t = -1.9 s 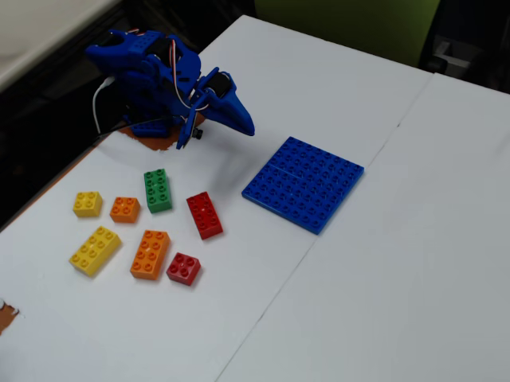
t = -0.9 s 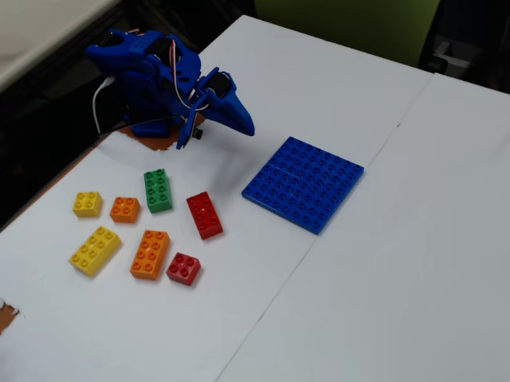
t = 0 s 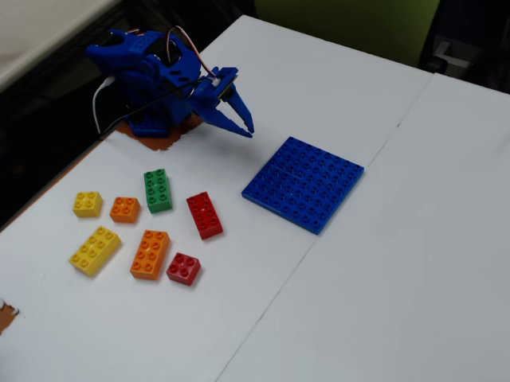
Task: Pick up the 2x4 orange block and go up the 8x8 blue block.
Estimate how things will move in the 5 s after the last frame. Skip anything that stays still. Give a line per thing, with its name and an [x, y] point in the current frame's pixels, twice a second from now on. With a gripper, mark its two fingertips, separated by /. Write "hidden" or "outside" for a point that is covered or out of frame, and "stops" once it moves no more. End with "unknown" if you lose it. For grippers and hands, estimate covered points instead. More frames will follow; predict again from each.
orange 2x4 block: [151, 255] [151, 255] [151, 255] [151, 255] [151, 255] [151, 255] [151, 255] [146, 254] [158, 206] [184, 143] [270, 114]
gripper: [251, 146]/[251, 146] [235, 146]/[235, 146] [212, 155]/[212, 155] [172, 174]/[183, 174] [146, 213]/[188, 218] [127, 241]/[167, 244] [128, 254]/[162, 256] [135, 256]/[155, 257] [128, 226]/[149, 224] [177, 147]/[199, 139] [267, 106]/[285, 93]

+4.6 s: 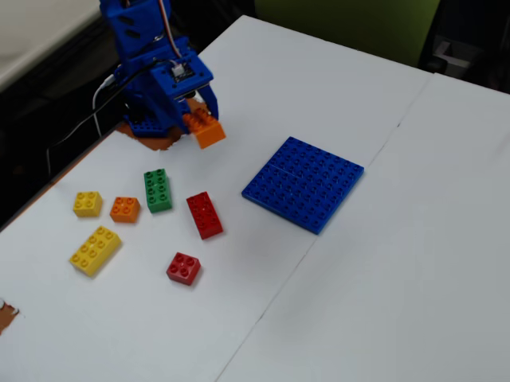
orange 2x4 block: [202, 126] [287, 111] [306, 140] [298, 149] stops
gripper: [195, 131]/[216, 122] [283, 111]/[300, 98] [298, 153]/[313, 141] [289, 157]/[302, 144] stops

